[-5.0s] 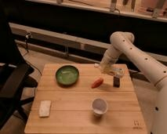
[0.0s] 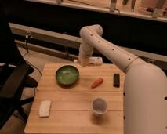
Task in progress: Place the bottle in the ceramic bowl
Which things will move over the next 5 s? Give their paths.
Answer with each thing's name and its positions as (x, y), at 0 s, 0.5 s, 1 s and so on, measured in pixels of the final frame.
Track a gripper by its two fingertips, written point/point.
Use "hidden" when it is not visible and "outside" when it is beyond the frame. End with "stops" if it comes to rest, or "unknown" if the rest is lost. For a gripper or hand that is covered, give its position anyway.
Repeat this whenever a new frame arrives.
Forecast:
clear plastic bottle: (89, 61) (88, 62) (87, 62) (85, 62) (84, 63) (83, 63) (81, 63) (81, 64) stops
robot's right gripper: (83, 65)/(83, 64) (81, 65)/(81, 64) (78, 65)/(78, 64) (77, 66)/(77, 64) (76, 66)/(76, 65) (76, 66)/(75, 65) stops

